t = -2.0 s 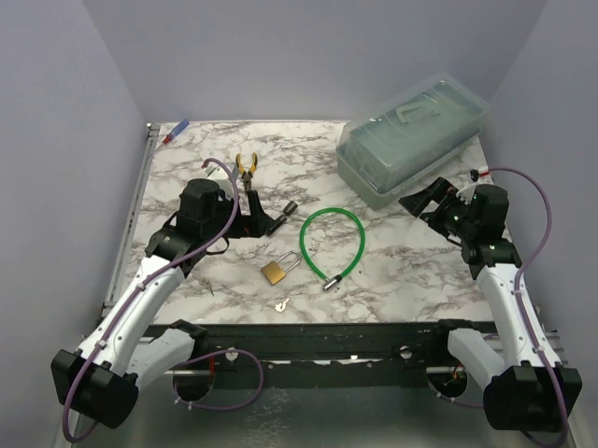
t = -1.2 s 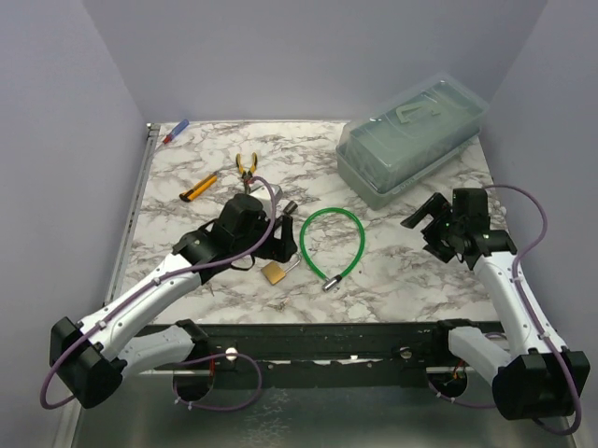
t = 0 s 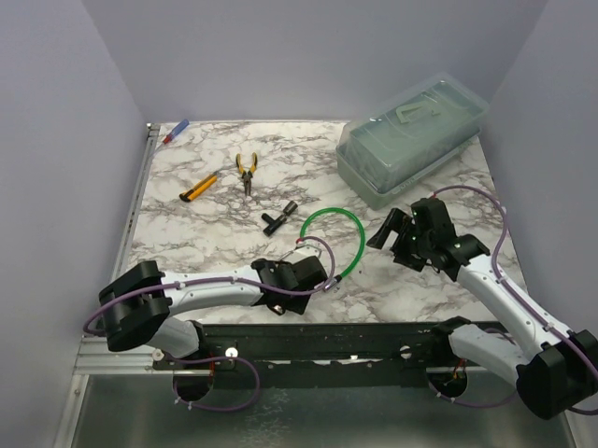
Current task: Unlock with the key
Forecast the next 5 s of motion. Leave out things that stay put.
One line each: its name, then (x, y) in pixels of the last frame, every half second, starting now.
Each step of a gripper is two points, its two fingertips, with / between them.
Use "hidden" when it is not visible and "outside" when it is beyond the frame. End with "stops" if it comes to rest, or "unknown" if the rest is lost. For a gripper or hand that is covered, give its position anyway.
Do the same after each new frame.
small silver keys: (282, 304) (282, 304) (282, 304) (282, 305) (282, 307) (290, 298) (321, 277) (336, 264) (342, 260) stops
robot's left gripper: (284, 297)/(300, 305) (290, 293)/(301, 299) (287, 292)/(298, 297) (284, 299)/(293, 303) (289, 299)/(290, 300) (298, 287)/(298, 287) (326, 262)/(326, 262) (343, 246)/(343, 246) (350, 243)/(350, 243) stops
robot's right gripper: (370, 242)/(396, 258) (370, 244)/(396, 260) (370, 245)/(396, 260) (370, 245)/(396, 260) (370, 245)/(396, 260) (366, 241)/(390, 251) (351, 255)/(362, 248) (349, 255)/(354, 248) (344, 254)/(346, 252) stops

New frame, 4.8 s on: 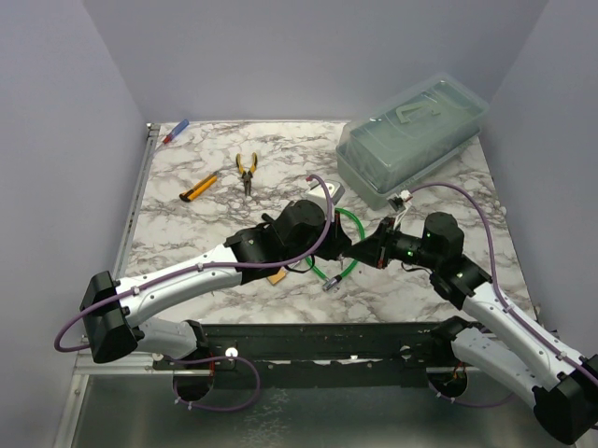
robot's left gripper: (349, 241)/(349, 241) (333, 232)/(357, 240) (326, 248)/(336, 258) (333, 248)/(339, 257) (341, 251)/(345, 259) (344, 252)/(344, 252) (342, 255)/(342, 255) (340, 264)/(340, 264) (340, 264)/(340, 264) (339, 261)/(339, 261) (330, 248)/(340, 263)
robot's right gripper: (345, 250)/(346, 250) (347, 249)/(347, 249) (344, 249)/(344, 249) (345, 248)/(345, 248) (345, 246)/(345, 246) (345, 246)/(345, 246) (348, 243)/(347, 235) (346, 241)/(347, 234) (344, 244)/(344, 240) (345, 246)/(345, 246) (345, 240)/(345, 240)

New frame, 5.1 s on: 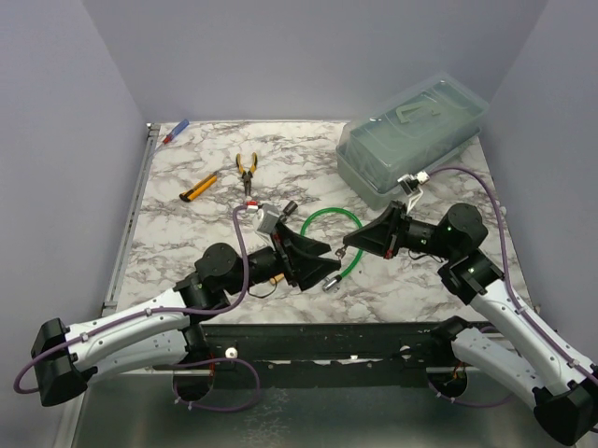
small silver keys: (341, 253) (342, 249) (342, 248) (341, 251) (326, 251) (303, 267) (289, 282) (286, 286) (284, 290) (288, 297) (299, 299)
robot's left gripper: (330, 246)/(340, 262) (338, 245)/(345, 254) (340, 246)/(345, 253) (342, 250)/(342, 250) (329, 250)/(329, 250) (302, 265)/(302, 265) (290, 278)/(290, 278) (287, 283)/(287, 283) (284, 287)/(284, 287) (287, 292)/(287, 292) (298, 298)/(298, 298)
robot's right gripper: (344, 238)/(344, 238) (344, 238)/(344, 237) (343, 237)/(343, 237) (343, 236)/(343, 236) (348, 225)/(358, 221) (357, 232)/(380, 248) (355, 251)/(377, 276) (332, 260)/(351, 281) (330, 276)/(343, 289) (338, 282)/(341, 285) (334, 275)/(337, 278)

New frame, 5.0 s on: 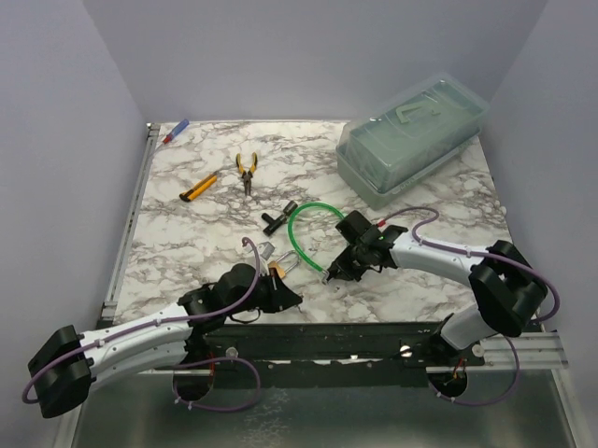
small silver keys: (300, 300) (308, 298) (312, 298) stops
robot's left gripper: (301, 299)/(301, 299) (311, 294)/(311, 294) (312, 297)/(312, 297) (313, 295)/(313, 295) (315, 293)/(315, 293) stops

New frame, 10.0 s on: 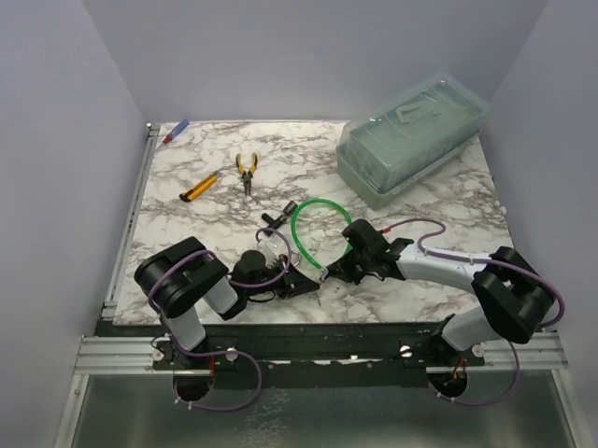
green cable lock: (322, 238) (321, 239) (320, 241) (322, 242) (317, 244) (313, 247) stops
robot's left gripper: (318, 283)/(318, 283) (318, 284)/(318, 284) (318, 284)/(318, 284) (321, 284)/(321, 284) (315, 286)/(321, 281) (313, 277)/(321, 274) (300, 282)/(311, 281) (303, 286)/(314, 287) (301, 284)/(310, 285) (311, 284)/(319, 286) (315, 287)/(321, 289)

